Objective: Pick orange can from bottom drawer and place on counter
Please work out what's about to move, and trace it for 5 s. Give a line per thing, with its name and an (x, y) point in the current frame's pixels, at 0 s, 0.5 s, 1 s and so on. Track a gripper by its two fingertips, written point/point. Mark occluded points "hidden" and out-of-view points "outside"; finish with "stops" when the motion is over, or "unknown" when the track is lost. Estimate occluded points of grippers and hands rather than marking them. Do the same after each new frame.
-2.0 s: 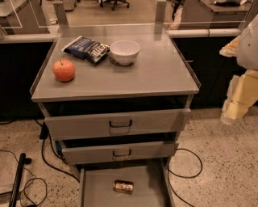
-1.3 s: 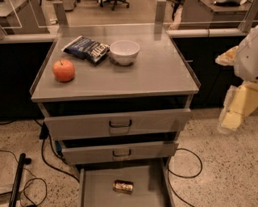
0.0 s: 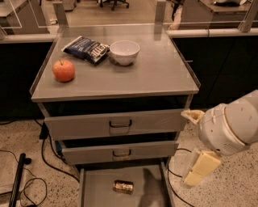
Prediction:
robot gripper: (182, 114)/(185, 185) (176, 116)/(177, 185) (170, 119)/(169, 186) (162, 125)/(160, 186) (158, 131)/(154, 186) (155, 139)/(150, 193) (152, 144)/(148, 196) (148, 147)/(144, 198) (143, 149)/(140, 200) (140, 152)/(138, 202) (140, 156)/(137, 204)

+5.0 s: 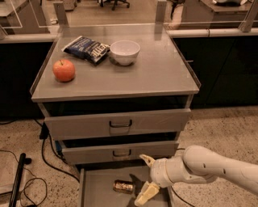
robot gripper: (140, 156)/(137, 204) (138, 155)/(135, 200) (138, 156)/(134, 199) (138, 158)/(134, 200) (139, 160)/(133, 201) (139, 167)/(132, 204) (138, 175)/(131, 205) (135, 175)/(128, 205) (137, 176)/(129, 205) (138, 176)/(129, 205) (135, 175)/(124, 202)

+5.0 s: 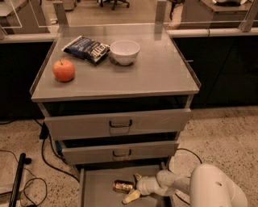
orange can: (123, 187) (123, 187) (123, 187) (123, 187) (123, 187) (124, 187) (129, 186) (137, 183) (144, 181) (150, 172) (156, 163)
robot gripper: (135, 175)/(124, 202) (133, 176)/(123, 200) (131, 180)/(124, 196) (129, 182)/(124, 192) (129, 182)/(124, 192) (130, 182)/(125, 193) (136, 180)/(131, 192) (143, 177)/(138, 190) (150, 175)/(146, 189) (157, 166)/(152, 180) (163, 156)/(158, 171)

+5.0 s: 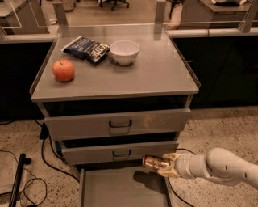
orange can: (156, 163) (157, 161) (161, 155) (169, 144) (174, 133) (177, 115) (181, 101) (175, 96) (164, 85) (156, 74) (152, 68)
robot gripper: (163, 156)/(158, 171) (164, 154)/(159, 170) (168, 147)/(163, 164) (176, 136)/(171, 155) (181, 123)/(177, 143) (185, 104)/(180, 126) (189, 90)/(184, 113) (183, 85)/(178, 107) (173, 73)/(168, 95) (165, 63)/(159, 83) (161, 59)/(154, 76)

